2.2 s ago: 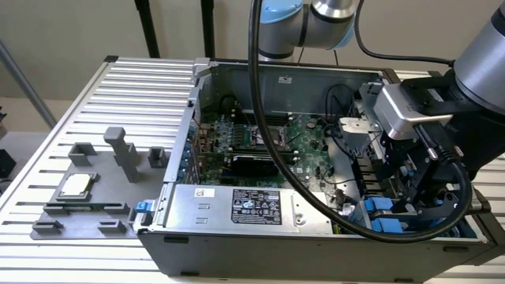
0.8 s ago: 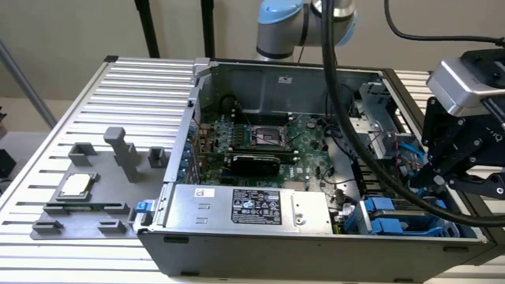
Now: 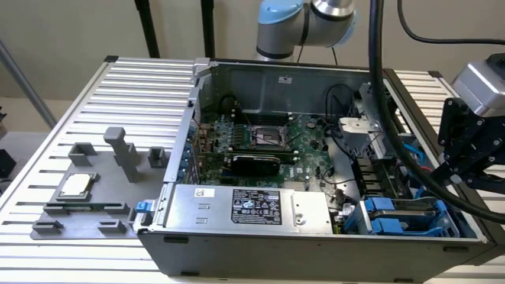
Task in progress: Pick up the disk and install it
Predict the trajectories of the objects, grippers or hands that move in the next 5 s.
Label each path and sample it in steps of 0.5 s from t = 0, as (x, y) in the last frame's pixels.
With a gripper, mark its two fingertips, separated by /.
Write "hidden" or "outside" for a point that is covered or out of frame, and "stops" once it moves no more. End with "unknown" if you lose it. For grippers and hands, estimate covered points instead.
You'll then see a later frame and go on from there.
gripper: (439, 178)/(439, 178) (435, 177)/(435, 177) (431, 180)/(431, 180) (427, 182)/(427, 182) (423, 181)/(423, 181) (410, 149)/(442, 201) (406, 151)/(438, 203) (409, 160)/(443, 216) (414, 167)/(449, 226) (414, 164)/(448, 223) (417, 161)/(450, 220)

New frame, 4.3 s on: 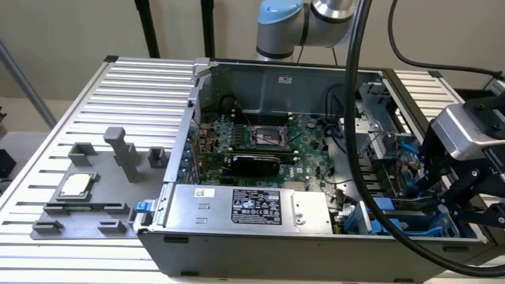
gripper: (414, 166)/(448, 225) (415, 162)/(448, 221) (419, 160)/(452, 219) (421, 159)/(455, 218) (423, 159)/(457, 218) (424, 161)/(459, 219) (425, 162)/(460, 220) (425, 162)/(461, 220) (436, 193)/(436, 193) (436, 193)/(436, 193) (431, 193)/(431, 193)

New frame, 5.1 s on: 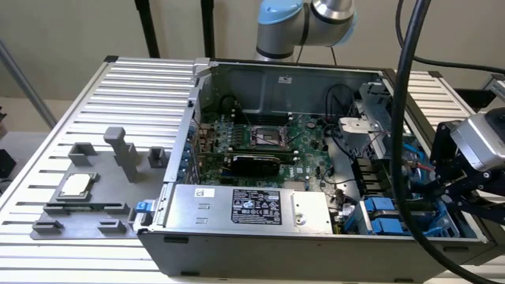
gripper: (429, 193)/(429, 193) (418, 192)/(418, 192) (415, 192)/(415, 192) (416, 194)/(416, 194) stops

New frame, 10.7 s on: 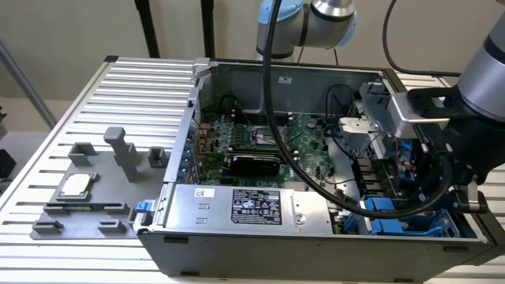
gripper: (415, 197)/(415, 197) (415, 197)/(415, 197) (415, 199)/(415, 199) (410, 181)/(424, 215) (410, 166)/(434, 221) (418, 157)/(445, 212) (423, 150)/(451, 206) (414, 149)/(441, 206) (410, 149)/(436, 205) stops

